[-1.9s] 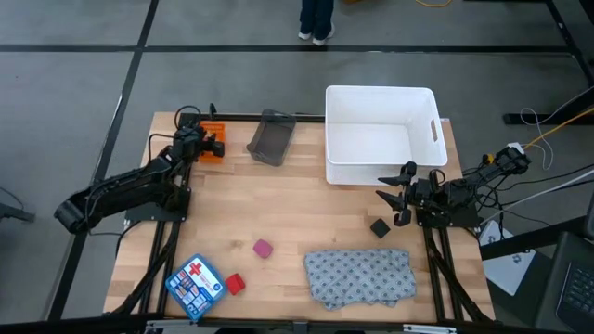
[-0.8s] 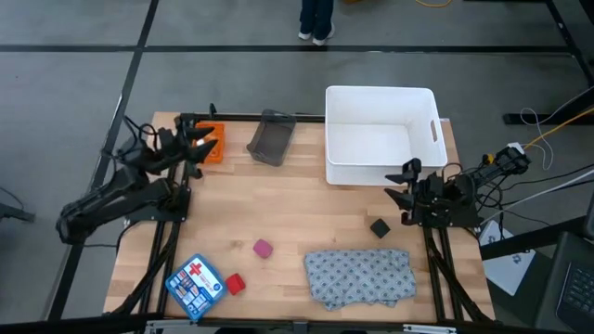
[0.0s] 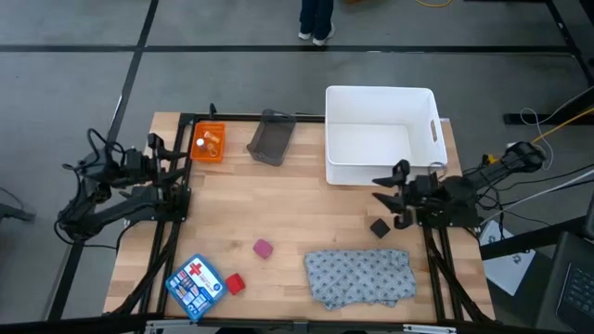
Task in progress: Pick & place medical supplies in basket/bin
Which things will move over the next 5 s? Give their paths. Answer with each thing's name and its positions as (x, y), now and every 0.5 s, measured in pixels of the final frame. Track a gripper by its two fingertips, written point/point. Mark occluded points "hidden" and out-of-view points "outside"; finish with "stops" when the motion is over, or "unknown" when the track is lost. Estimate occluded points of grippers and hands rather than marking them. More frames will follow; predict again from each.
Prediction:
pink cube: (263, 249) (263, 249) (263, 249) (263, 249) (263, 249) (263, 249) (262, 248) (260, 246) (249, 234) (237, 192) (247, 134)
robot's right gripper: (372, 193)/(372, 181) (311, 210)/(313, 197) (285, 240)/(286, 228) (270, 252)/(271, 240) (274, 252)/(275, 239) (270, 254)/(271, 239) (268, 249)/(269, 234) (266, 243)/(266, 235) (256, 228)/(256, 227) (239, 189)/(240, 188) (256, 124)/(256, 123)

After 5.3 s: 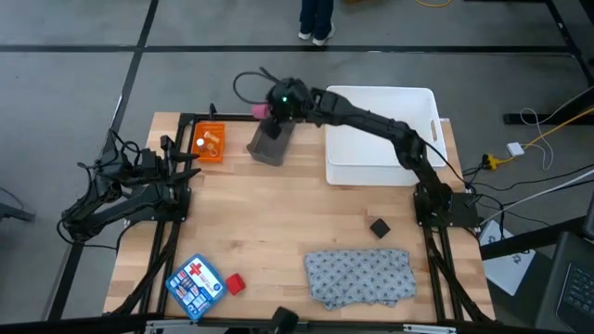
pink cube: (261, 111) (263, 113) (270, 118) (269, 138) (267, 144) stops
robot's left gripper: (207, 154)/(208, 164) (207, 154)/(208, 164) (207, 154)/(208, 164) (207, 154)/(208, 164) (210, 164)/(209, 174) (216, 159)/(216, 169) (217, 161)/(217, 171) (217, 161)/(217, 171) (217, 175)/(214, 186) (229, 207)/(223, 215) (232, 236)/(229, 244)
robot's right gripper: (270, 106)/(270, 106) (270, 105)/(271, 105) (267, 105)/(271, 100) (266, 107)/(269, 102) (252, 175)/(252, 168) (260, 221)/(261, 215) (259, 254)/(263, 241) (250, 273)/(252, 260) (249, 290)/(251, 275) (252, 277)/(255, 263) (256, 277)/(260, 264)

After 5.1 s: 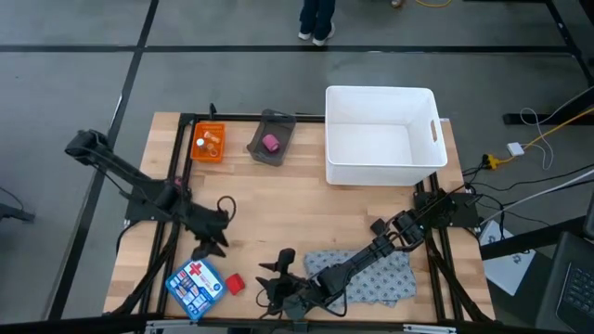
red cube: (235, 284) (235, 284) (235, 284) (236, 284) (241, 282) (253, 233) (264, 181) (273, 134) (275, 125) stops
robot's left gripper: (228, 245)/(225, 253) (229, 264)/(228, 271) (229, 277)/(228, 284) (233, 277)/(232, 283) (236, 283)/(236, 283) (243, 241)/(243, 241) (253, 174)/(253, 174) (267, 135)/(267, 135) (267, 124)/(268, 125) (270, 124)/(274, 131) (286, 169)/(285, 176)

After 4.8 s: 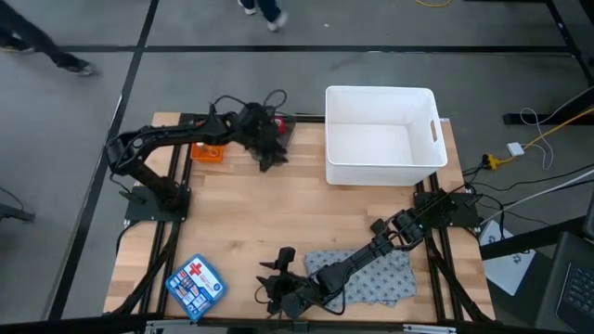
robot's left gripper: (284, 149)/(285, 156) (284, 196)/(281, 205) (249, 219)/(243, 231) (234, 231)/(229, 242) (222, 219)/(218, 230) (223, 222)/(218, 233) stops
robot's right gripper: (257, 276)/(260, 263) (255, 275)/(259, 262) (243, 269)/(246, 255) (244, 236)/(247, 222) (302, 228)/(310, 215) (325, 251)/(334, 241) (357, 256)/(370, 254) (357, 257)/(370, 255) (333, 260)/(342, 255) (301, 242)/(309, 235) (258, 261)/(263, 249)

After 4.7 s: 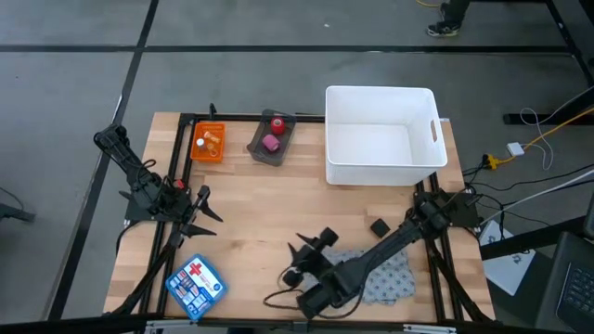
robot's right gripper: (289, 242)/(297, 233) (242, 273)/(245, 259) (243, 273)/(245, 259) (265, 233)/(273, 224) (282, 215)/(293, 206) (315, 188)/(325, 179) (352, 196)/(360, 189) (367, 217)/(379, 205) (371, 234)/(383, 221) (376, 236)/(388, 224) (372, 237)/(382, 228)

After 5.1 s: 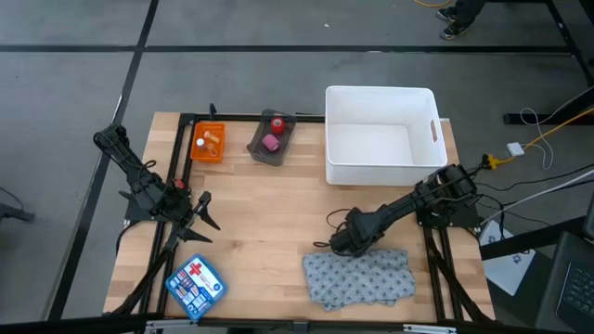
black cube: (375, 230) hidden (276, 197) (263, 169) (254, 152) (247, 135) hidden hidden hidden hidden hidden
robot's right gripper: (368, 237)/(377, 228) (316, 230)/(325, 220) (270, 203)/(278, 192) (255, 174)/(263, 165) (246, 156)/(255, 147) (236, 137)/(246, 130) (254, 123)/(265, 117) (257, 120)/(268, 114) (255, 120)/(271, 113) (255, 121)/(271, 114) (237, 157)/(248, 144)

